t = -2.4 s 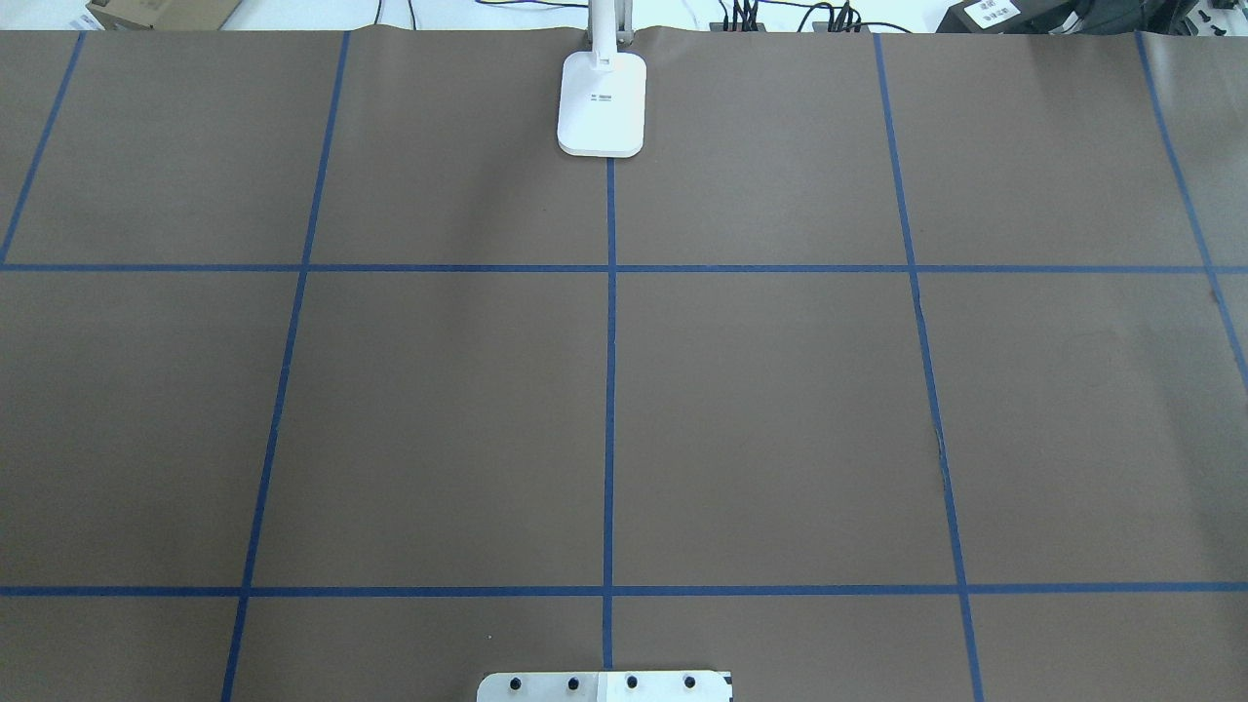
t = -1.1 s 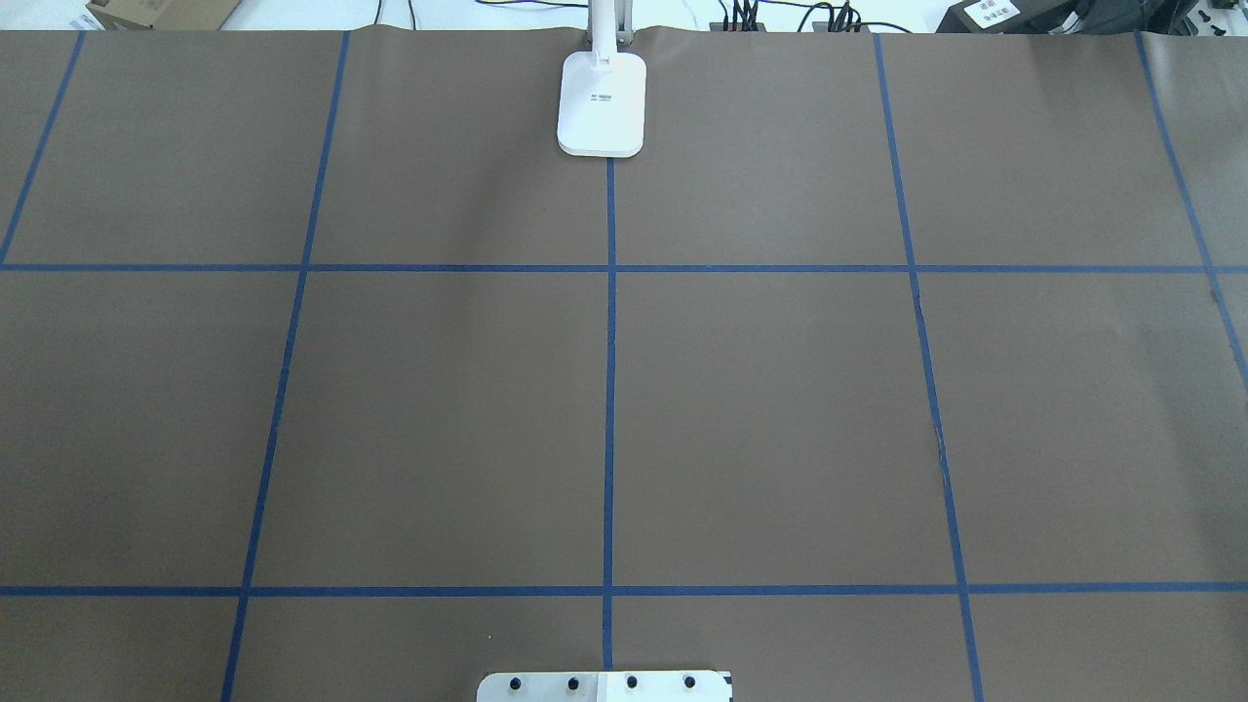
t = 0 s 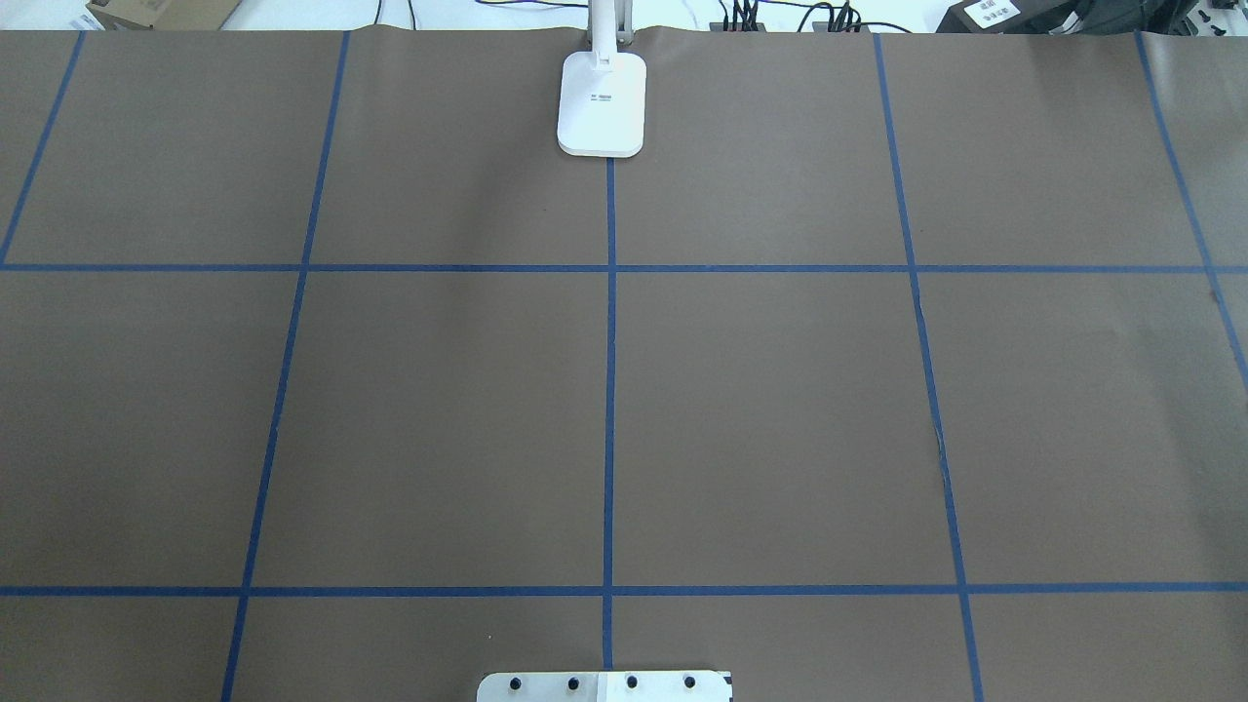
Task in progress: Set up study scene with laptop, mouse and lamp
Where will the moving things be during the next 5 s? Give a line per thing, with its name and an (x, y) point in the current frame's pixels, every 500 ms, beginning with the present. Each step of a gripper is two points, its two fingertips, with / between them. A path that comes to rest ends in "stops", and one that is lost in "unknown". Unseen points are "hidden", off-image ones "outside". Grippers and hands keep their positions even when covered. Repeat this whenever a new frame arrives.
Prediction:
open grey laptop: hidden hidden hidden hidden hidden hidden (37, 319) (166, 298) (294, 277) (390, 265) (423, 269)
robot's left gripper: outside outside outside outside outside outside outside outside (141, 103)/(142, 100) (271, 154)/(271, 152) (341, 156)/(341, 153)

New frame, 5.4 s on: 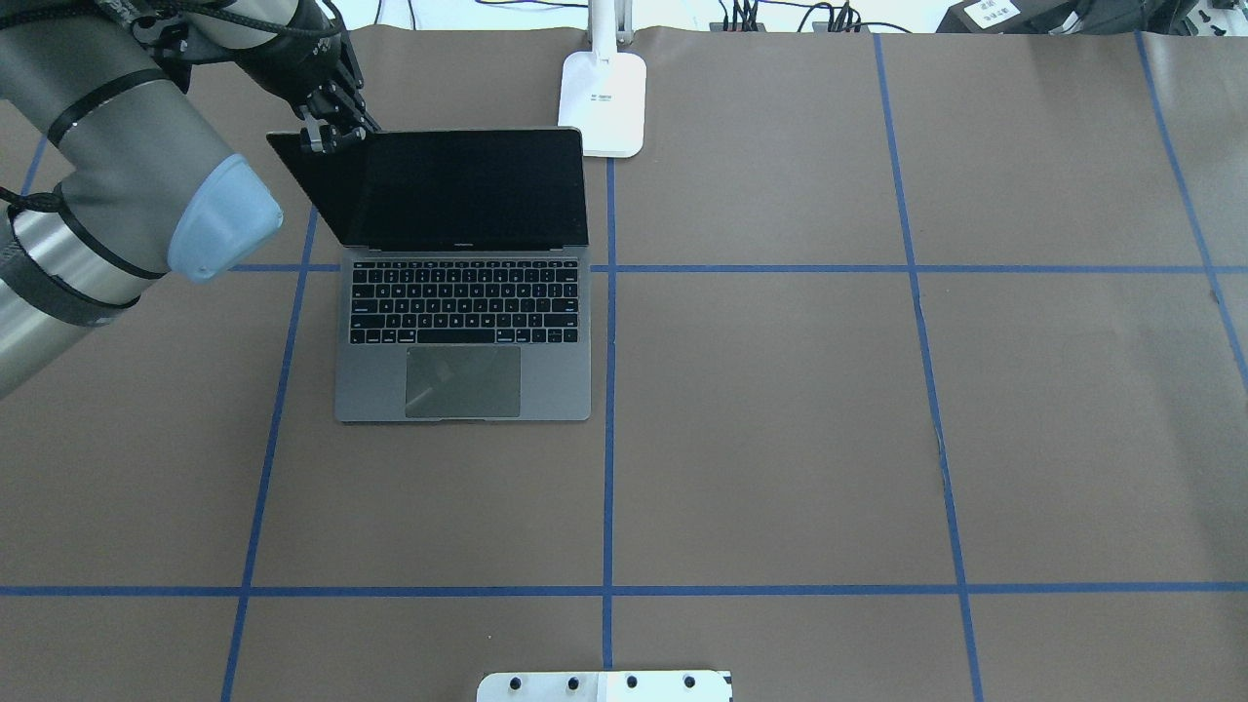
robot's left gripper: (373, 140)/(373, 137) (395, 140)/(395, 138) (403, 139)/(403, 136) (405, 143)/(406, 134) (398, 163)/(406, 90) (315, 197)/(357, 117) (166, 256)/(249, 202) outside/(63, 247) outside outside outside

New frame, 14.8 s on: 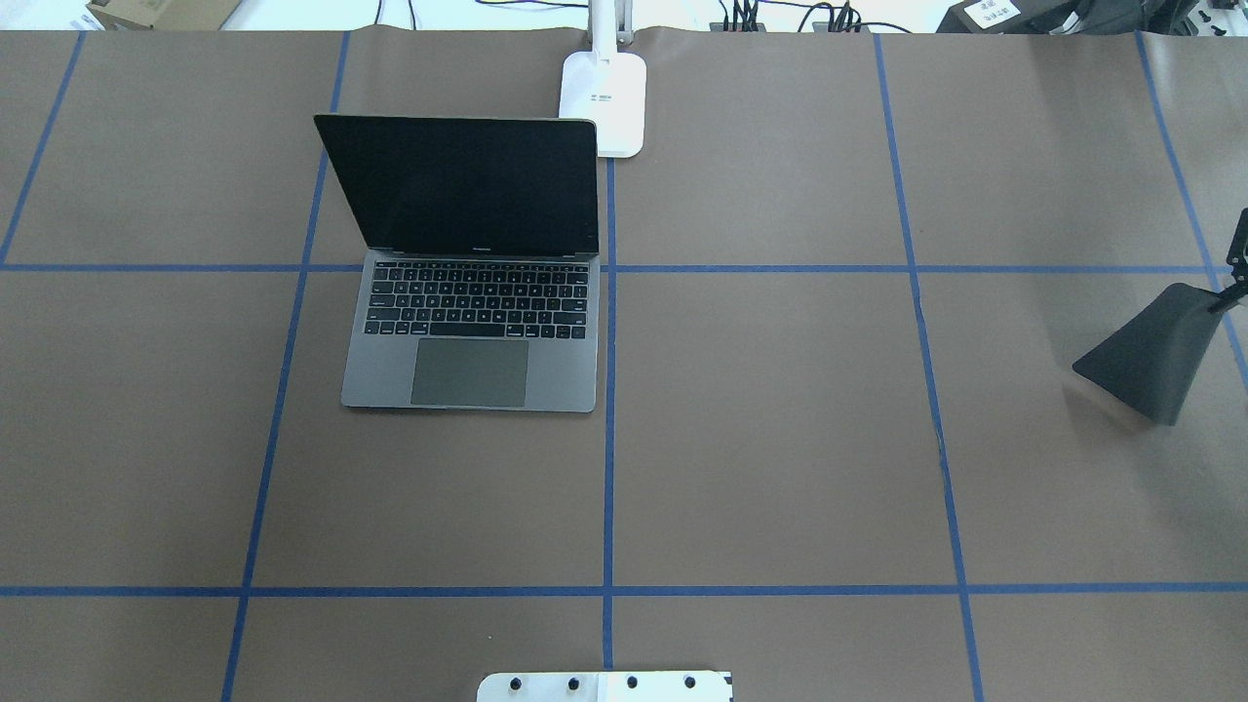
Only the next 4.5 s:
black mouse pad: (1156, 353) (1029, 300) (919, 285) (830, 286) (752, 293) (720, 299) (699, 306) (686, 317) (679, 332) (679, 333)
robot's right gripper: (1213, 306)/(1214, 307) (1069, 253)/(1069, 253) (954, 237)/(954, 237) (835, 264)/(835, 265) (748, 255)/(748, 255) (714, 232)/(714, 232) (692, 245)/(692, 246) (656, 258)/(656, 258) (659, 246)/(663, 273) (660, 220)/(676, 284)

